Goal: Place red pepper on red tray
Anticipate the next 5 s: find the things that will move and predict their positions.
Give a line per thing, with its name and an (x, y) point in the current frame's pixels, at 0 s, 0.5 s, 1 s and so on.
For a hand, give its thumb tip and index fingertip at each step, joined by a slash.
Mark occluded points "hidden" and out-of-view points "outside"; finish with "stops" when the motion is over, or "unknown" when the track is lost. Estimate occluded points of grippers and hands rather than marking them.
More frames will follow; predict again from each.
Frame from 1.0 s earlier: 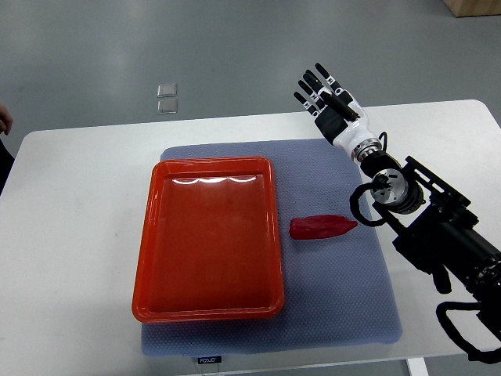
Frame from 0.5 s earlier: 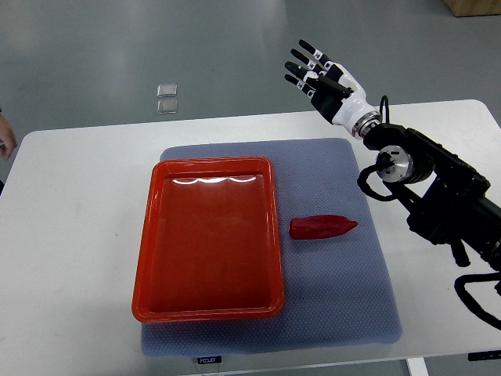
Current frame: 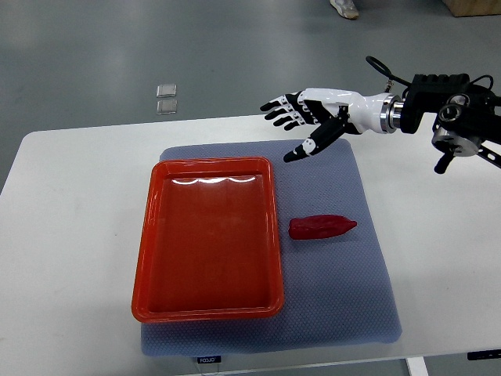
red pepper: (322, 227) (322, 227) (322, 227) (322, 227) (314, 212) (294, 174) (271, 150) (237, 184) (222, 201) (222, 208) (222, 208)
black and white robot hand: (286, 159)/(261, 109) (308, 223)/(278, 172) (312, 237)/(283, 187) (316, 245)/(291, 205) (312, 231)/(289, 203) (292, 191)/(270, 169) (270, 165)/(249, 148) (238, 197)/(218, 182) (223, 213)/(204, 197) (222, 215)/(198, 196) (194, 158)/(173, 121)

